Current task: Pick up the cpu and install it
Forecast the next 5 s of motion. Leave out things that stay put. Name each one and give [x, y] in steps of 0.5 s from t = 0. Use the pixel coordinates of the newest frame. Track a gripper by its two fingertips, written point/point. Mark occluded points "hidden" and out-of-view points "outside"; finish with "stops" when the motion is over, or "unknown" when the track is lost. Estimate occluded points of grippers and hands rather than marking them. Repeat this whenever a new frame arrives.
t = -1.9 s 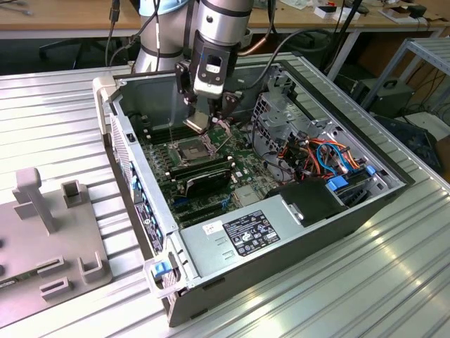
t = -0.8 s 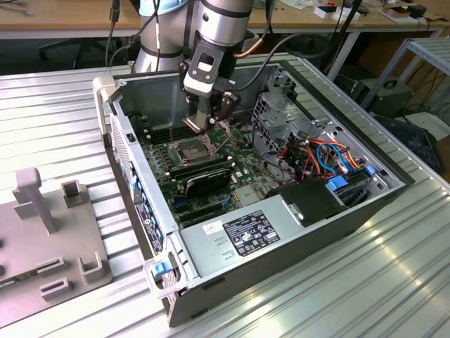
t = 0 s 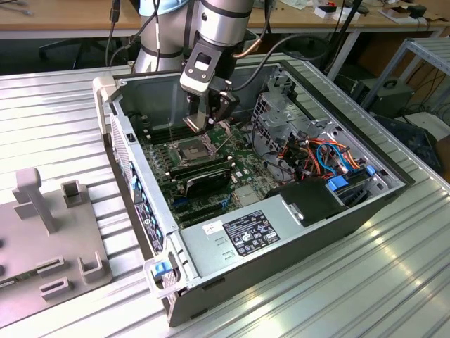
square silver CPU: [197, 123] [197, 123] [197, 123] [196, 123] [196, 124] [196, 125] [196, 127] [196, 129] [195, 130] stops
gripper: [208, 128]/[194, 114] [208, 128]/[194, 114] [208, 128]/[194, 114] [207, 128]/[194, 114] [206, 128]/[195, 114] [206, 129]/[196, 114] [205, 131]/[196, 116] [205, 134]/[195, 119] [205, 137]/[195, 122] [204, 138]/[195, 124] [204, 140]/[195, 126]

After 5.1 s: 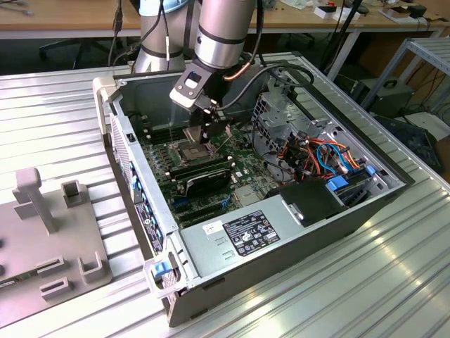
square silver CPU: [195, 134] [194, 134] [193, 136] [193, 138] [193, 142] [193, 142] [193, 143] [193, 145] [192, 146] stops
gripper: [204, 141]/[195, 126] [202, 141]/[193, 126] [202, 141]/[193, 127] [202, 143]/[193, 129] [201, 147]/[192, 133] [201, 148]/[192, 134] [201, 148]/[192, 134] [201, 150]/[192, 137] [201, 152]/[191, 138] stops

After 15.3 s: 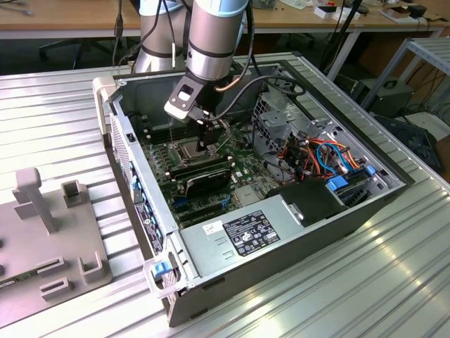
gripper: [202, 148]/[191, 132] [202, 147]/[191, 131] [202, 147]/[191, 131] [202, 147]/[191, 130] [201, 146]/[192, 132] [197, 141]/[196, 138] stops

